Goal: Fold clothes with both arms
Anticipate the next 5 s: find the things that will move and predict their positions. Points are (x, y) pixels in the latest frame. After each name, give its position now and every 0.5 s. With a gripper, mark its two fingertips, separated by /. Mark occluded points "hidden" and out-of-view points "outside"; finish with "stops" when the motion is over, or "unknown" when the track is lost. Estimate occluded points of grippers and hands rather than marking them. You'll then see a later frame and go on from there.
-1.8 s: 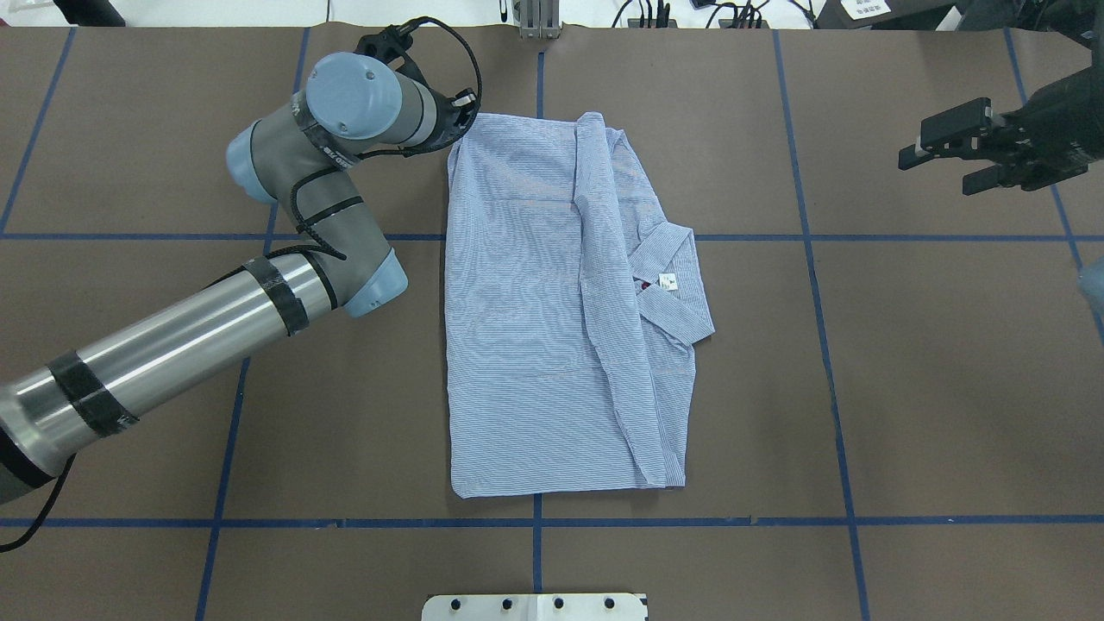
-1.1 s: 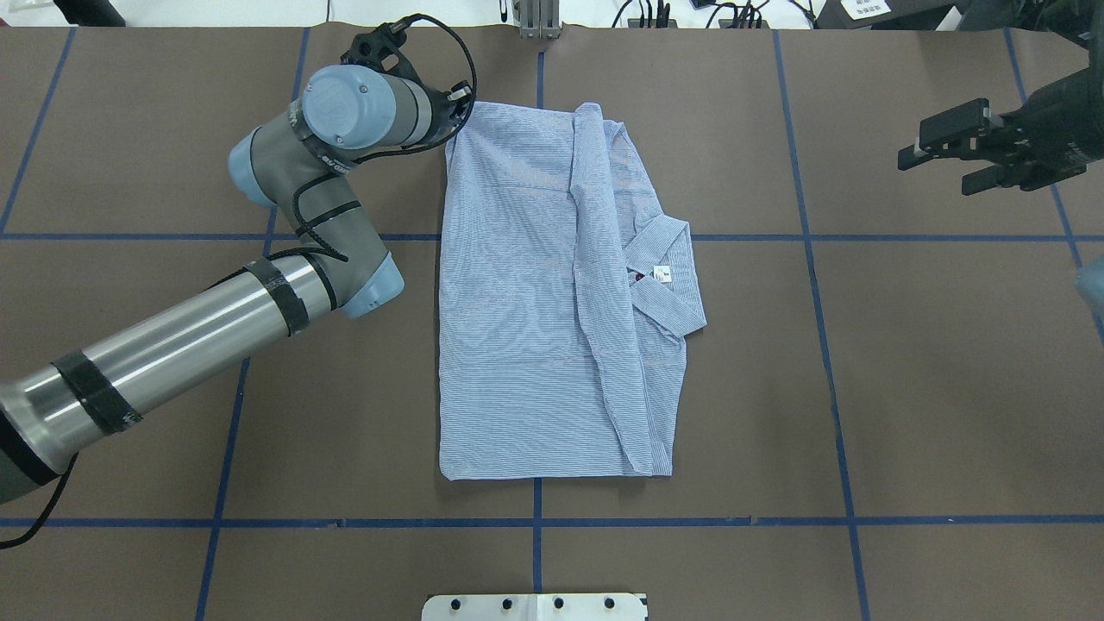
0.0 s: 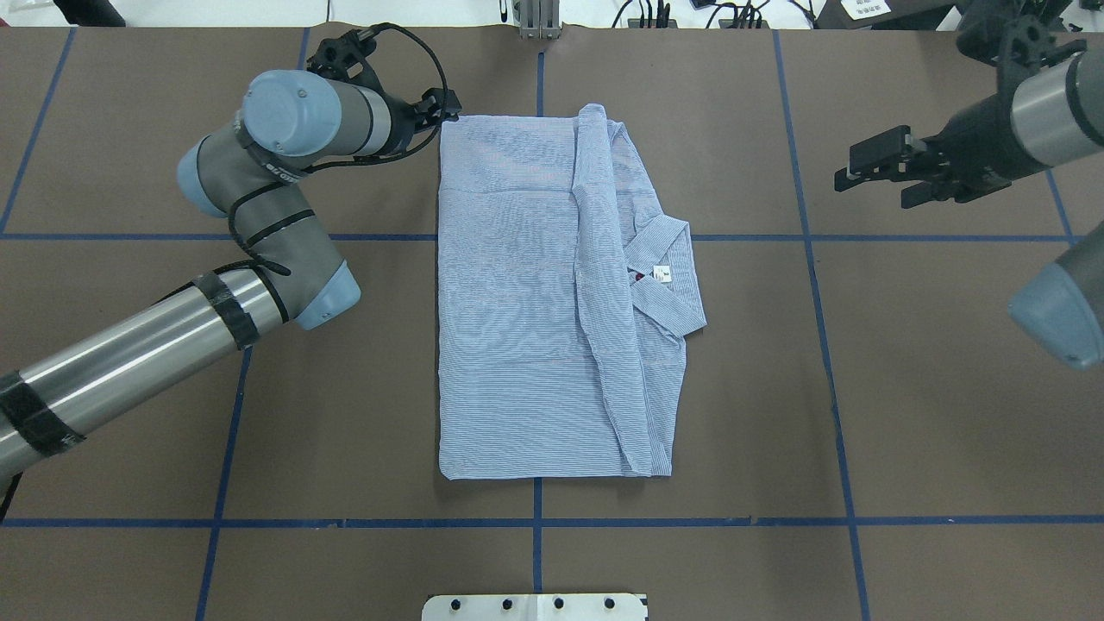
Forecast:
robot's left gripper: (403, 144)/(452, 116) (345, 157)/(398, 135) (312, 147)/(369, 128) (300, 149)/(357, 130) (297, 153)/(353, 134) (300, 156)/(356, 136) (303, 157)/(358, 136) (303, 158)/(359, 137) (308, 155)/(364, 133) stops
robot's right gripper: (837, 182)/(898, 198) (725, 203)/(794, 209) (633, 223)/(700, 218) (585, 262)/(649, 248) (554, 292)/(614, 271) (557, 307)/(615, 285) (569, 314)/(626, 291) (576, 317)/(632, 293) (595, 308)/(650, 284) (639, 285)/(695, 259) (690, 273)/(746, 243)

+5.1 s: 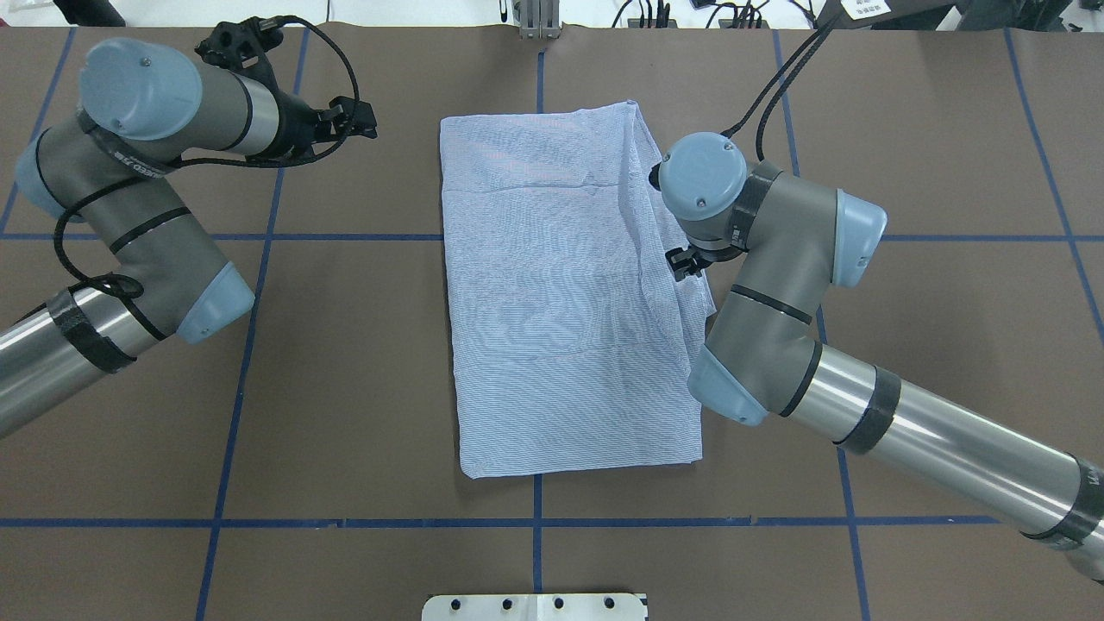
robot's left gripper: (316, 153)/(372, 132) (318, 150)/(374, 129) (325, 141)/(382, 119) (333, 134)/(391, 112) stops
robot's right gripper: (698, 270)/(754, 240) (674, 249)/(732, 220) (646, 259)/(700, 231) (633, 276)/(687, 249) (640, 293)/(694, 265) (638, 311)/(691, 282) (650, 310)/(703, 282) (681, 297)/(736, 270) (705, 273)/(761, 247) (704, 266)/(761, 240) (677, 254)/(731, 229)

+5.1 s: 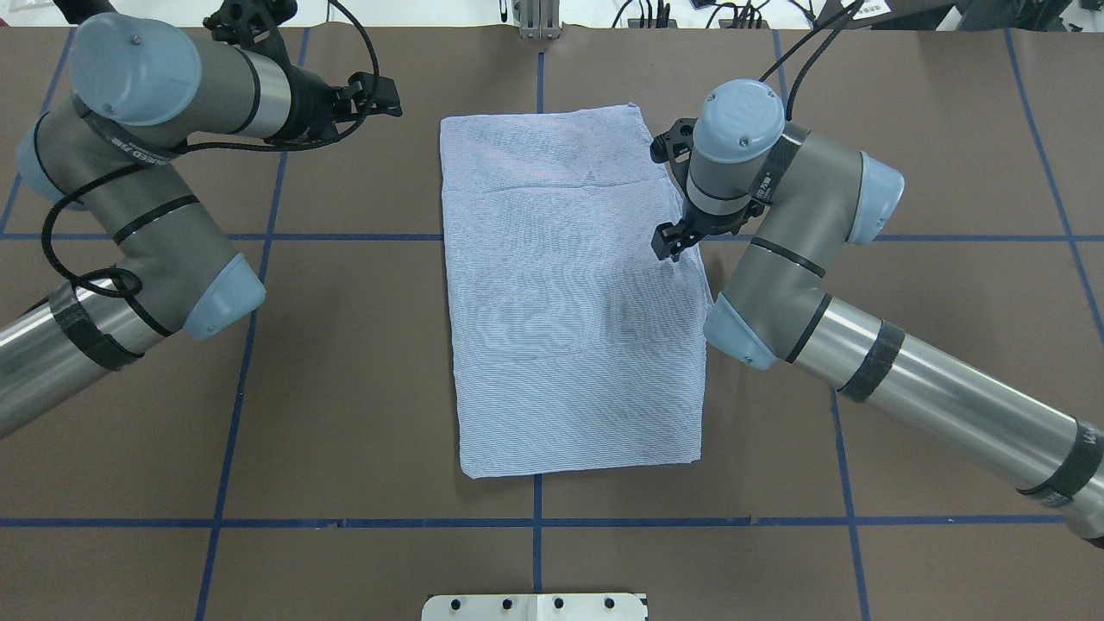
robot's left gripper: (339, 132)/(397, 109) (340, 131)/(397, 108) (340, 131)/(398, 108) (353, 148)/(410, 125) (396, 262)/(456, 233) (450, 404)/(507, 369) (455, 480)/(508, 445) (458, 483)/(505, 452) (471, 472)/(496, 456) (483, 450)/(484, 449) (481, 440)/(482, 439)
robot's right gripper: (675, 255)/(729, 230) (686, 258)/(740, 233) (703, 253)/(757, 229) (702, 238)/(758, 216) (712, 253)/(772, 235) (713, 268)/(777, 261) (709, 270)/(775, 268) (708, 271)/(774, 269) (709, 271)/(775, 269) (704, 275)/(770, 276) (653, 334)/(722, 348)

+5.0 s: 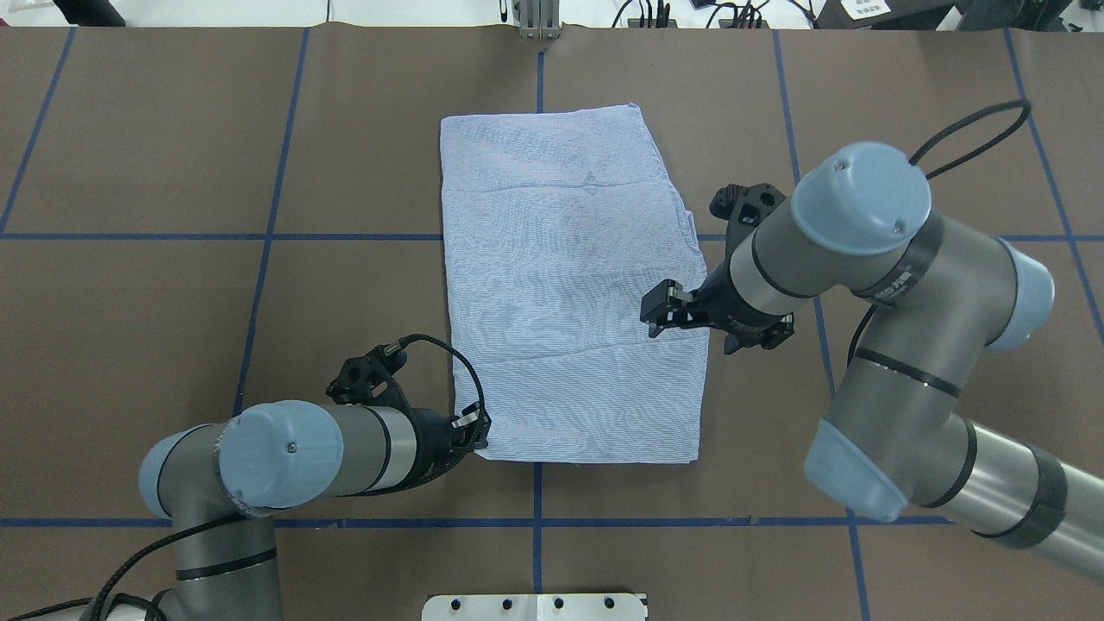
robot's left gripper: (481, 440)/(482, 440) (480, 436)/(481, 436) (480, 434)/(481, 434) (479, 431)/(480, 430) (479, 430)/(480, 430) (479, 429)/(480, 429) (478, 426)/(479, 426) stops
robot's right gripper: (657, 328)/(726, 341) (627, 416)/(694, 440) (624, 450)/(687, 482) (626, 425)/(684, 465) (626, 430)/(680, 471) (618, 441)/(672, 482) (610, 439)/(664, 480) (613, 441)/(661, 477) (623, 446)/(649, 465) (633, 447)/(638, 450) (628, 439)/(629, 440)

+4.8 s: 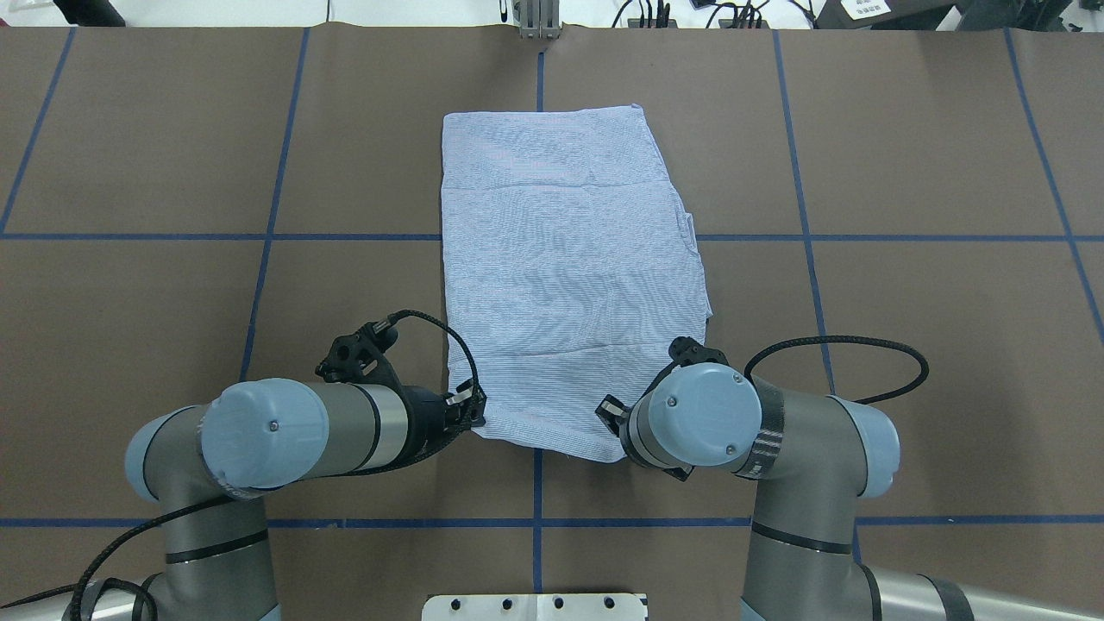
light blue striped shirt: (571, 285) (568, 289) (562, 323) (554, 373) (547, 411) (542, 433) (542, 422) (543, 411) (543, 401) stops
robot's left gripper: (478, 418)/(479, 418) (471, 424)/(472, 424) (455, 447)/(456, 446) (420, 491)/(421, 491) (409, 558)/(410, 557) (410, 547)/(411, 546) (407, 485)/(408, 484) (426, 402)/(427, 401) (431, 350)/(432, 349) (431, 331)/(431, 330) (431, 326)/(432, 326)
robot's right gripper: (631, 442)/(632, 443) (624, 441)/(625, 442) (628, 466)/(629, 467) (638, 515)/(639, 516) (642, 560)/(644, 561) (625, 514)/(627, 515) (627, 443)/(628, 445) (627, 398)/(628, 399) (604, 367)/(605, 368) (612, 339)/(613, 339) (589, 311)/(590, 311)

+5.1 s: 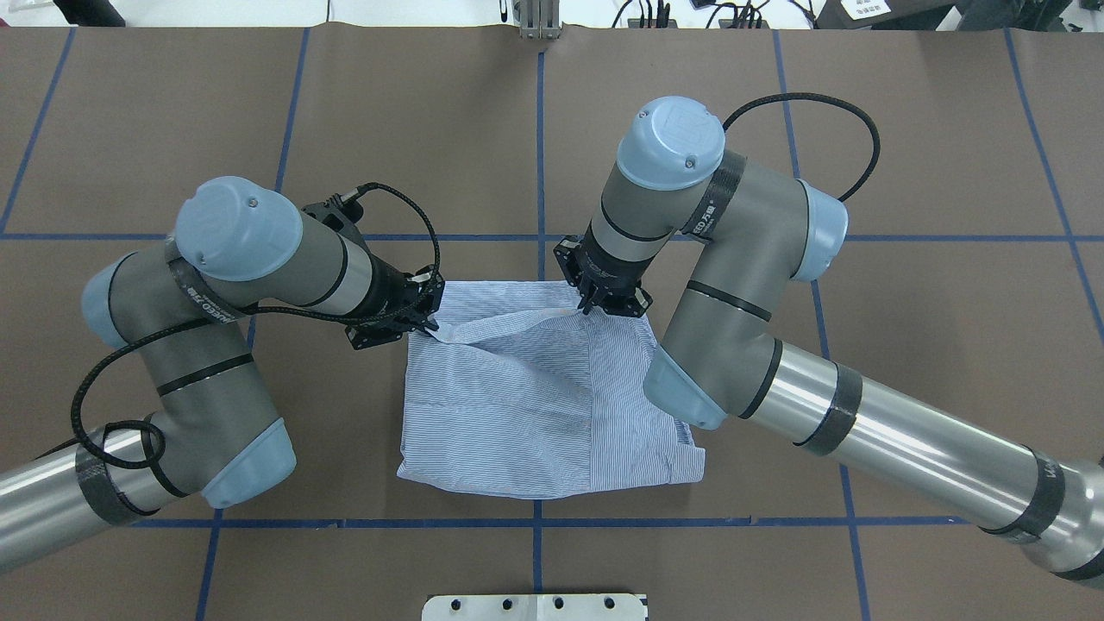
robot's left gripper: (431, 324)/(432, 324) (424, 309)/(425, 308) (433, 302)/(434, 301) (434, 296)/(435, 295) (395, 271)/(430, 242) (376, 262)/(425, 219) (369, 260)/(419, 216) (381, 300)/(434, 257) (422, 374)/(480, 335) (460, 414)/(486, 398) (451, 412)/(452, 412)
robot's right gripper: (586, 307)/(587, 308) (584, 304)/(585, 305) (588, 305)/(589, 306) (583, 302)/(588, 306) (560, 267)/(606, 304) (527, 310)/(584, 343) (526, 319)/(586, 335) (526, 282)/(586, 294) (528, 241)/(587, 253) (540, 196)/(600, 209) (542, 173)/(604, 189)

